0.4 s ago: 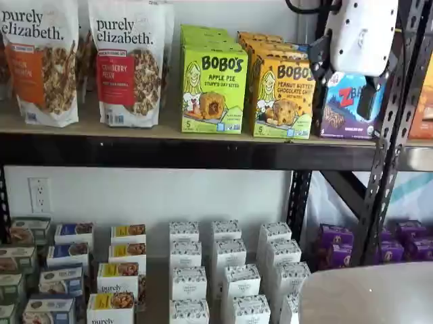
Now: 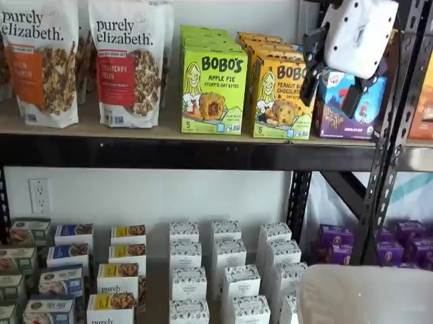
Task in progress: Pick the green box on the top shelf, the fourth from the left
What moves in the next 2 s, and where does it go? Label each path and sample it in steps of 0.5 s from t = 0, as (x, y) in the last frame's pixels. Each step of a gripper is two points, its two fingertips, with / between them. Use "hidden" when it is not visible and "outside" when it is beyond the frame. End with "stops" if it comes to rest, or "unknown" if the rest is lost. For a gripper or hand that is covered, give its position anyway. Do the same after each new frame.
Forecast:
white gripper with black fingers: (306, 105)/(348, 117) (302, 103)/(345, 114) (286, 93)/(328, 102) (264, 76)/(305, 85) (242, 58)/(282, 67)

